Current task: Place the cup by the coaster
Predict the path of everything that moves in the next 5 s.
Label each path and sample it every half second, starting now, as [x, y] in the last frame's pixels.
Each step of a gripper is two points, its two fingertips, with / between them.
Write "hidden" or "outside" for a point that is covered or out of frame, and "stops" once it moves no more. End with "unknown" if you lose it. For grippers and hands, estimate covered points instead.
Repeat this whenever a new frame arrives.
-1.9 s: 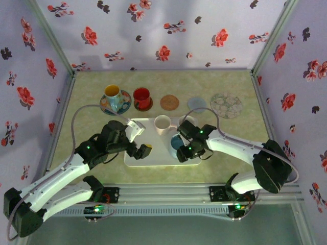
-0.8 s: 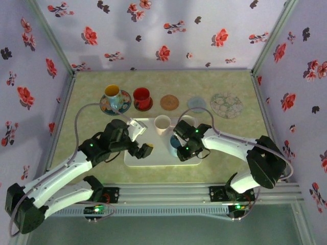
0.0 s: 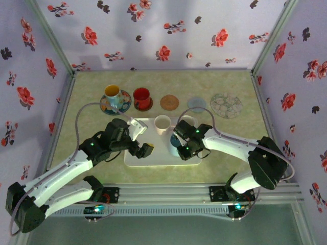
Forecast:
large blue mug: [177, 145] [177, 147] [177, 145] [177, 139] [176, 122] [176, 106] [175, 96] [172, 96] [170, 96] stops
robot's left gripper: [140, 133]/[153, 146] [140, 133]/[152, 145] [139, 131]/[152, 144] [139, 131]/[152, 144] [142, 126]/[155, 139] [141, 119]/[155, 130] [139, 112]/[153, 122] [136, 108]/[151, 117] [136, 105]/[150, 113] stops
robot's right gripper: [183, 156]/[186, 155] [184, 157]/[187, 156] [184, 154]/[187, 153] [183, 147]/[185, 146] [184, 126]/[187, 124] [184, 109]/[187, 108] [179, 102]/[182, 100] [174, 101]/[176, 100] stops

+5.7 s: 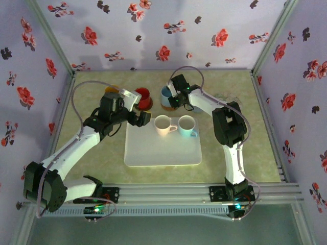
robot's left gripper: [136, 104]/[150, 113] [136, 104]/[150, 113] [136, 104]/[150, 113] [136, 102]/[151, 111] [135, 101]/[149, 111] [141, 107]/[154, 121] [143, 116]/[155, 129] stops
robot's right gripper: [173, 103]/[175, 102] [171, 105]/[175, 103] [172, 103]/[176, 100] [170, 99]/[180, 94] [172, 98]/[189, 90] [181, 111]/[198, 103] [186, 128]/[202, 121] [184, 132]/[197, 127] [183, 134]/[195, 130] [186, 134]/[195, 132] [187, 136]/[194, 135]

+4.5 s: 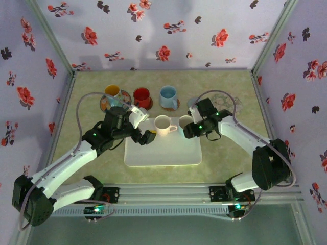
light blue mug with white inside: [187, 126] [187, 126] [186, 126] [188, 126] [191, 123] [194, 115] [198, 105] [201, 100] [200, 97] stops
robot's left gripper: [144, 118]/[156, 132] [144, 118]/[156, 132] [144, 118]/[156, 131] [143, 119]/[156, 132] [140, 118]/[154, 131] [140, 114]/[154, 127] [143, 111]/[157, 124] [146, 108]/[160, 120] [147, 106]/[161, 118] stops
robot's right gripper: [186, 134]/[195, 132] [187, 136]/[194, 134] [189, 137]/[193, 135] [190, 136]/[193, 135] [193, 133]/[195, 132] [197, 124]/[199, 123] [200, 115]/[202, 114] [203, 110]/[205, 109] [201, 105]/[203, 105] stops

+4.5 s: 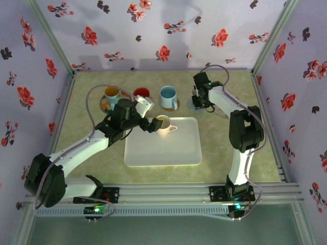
robot's left gripper: [149, 107]/[162, 118] [149, 106]/[162, 118] [148, 107]/[161, 119] [147, 108]/[161, 120] [147, 108]/[160, 120] [144, 106]/[158, 119] [137, 108]/[152, 122] [131, 114]/[146, 128] [129, 120]/[144, 132] [129, 122]/[144, 134] [130, 124]/[144, 136]
robot's right gripper: [200, 105]/[202, 105] [200, 106]/[202, 105] [199, 106]/[201, 106] [197, 106]/[202, 105] [196, 105]/[205, 105] [196, 102]/[213, 100] [194, 100]/[212, 96] [182, 115]/[197, 106] [173, 127]/[185, 117] [167, 128]/[178, 119] [162, 130]/[173, 121]

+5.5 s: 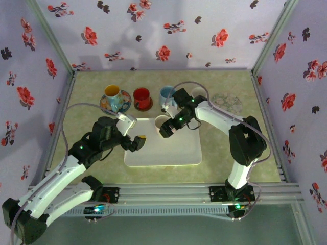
pale pink mug: [163, 125] [164, 126] [164, 126] [164, 126] [164, 126] [164, 126] [164, 126] [165, 124] [168, 120] [181, 109] [196, 101]
robot's left gripper: [130, 124]/[145, 136] [130, 124]/[145, 136] [130, 124]/[144, 136] [130, 125]/[144, 137] [130, 125]/[144, 137] [130, 125]/[145, 137] [130, 125]/[145, 137] [130, 124]/[145, 135] [131, 119]/[146, 131] [138, 112]/[152, 125] [148, 110]/[161, 124]
robot's right gripper: [162, 135]/[173, 126] [163, 139]/[174, 130] [165, 137]/[176, 130] [168, 137]/[175, 131] [169, 137]/[174, 133] [170, 136]/[173, 133] [170, 135]/[172, 133] [171, 135]/[173, 133] [171, 130]/[173, 128] [181, 117]/[183, 116] [201, 112]/[204, 111]

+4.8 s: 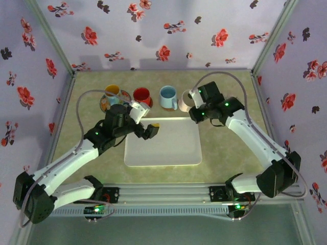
pale pink mug: [188, 102] [209, 99] [224, 97] [229, 97] stops
robot's left gripper: [145, 111]/[159, 124] [153, 111]/[166, 125] [160, 113]/[172, 126] [164, 113]/[175, 125] [165, 112]/[177, 124] [166, 110]/[178, 123] [166, 111]/[177, 123] [166, 111]/[177, 123] [162, 106]/[174, 120] [155, 89]/[171, 103] [119, 95]/[140, 105]
robot's right gripper: [192, 114]/[195, 113] [213, 109]/[216, 109] [224, 109]/[227, 109] [227, 105]/[229, 106] [228, 105]/[230, 106] [226, 107]/[229, 107] [225, 107]/[228, 108] [224, 106]/[230, 107] [223, 98]/[241, 101] [227, 90]/[247, 95] [231, 92]/[251, 97]

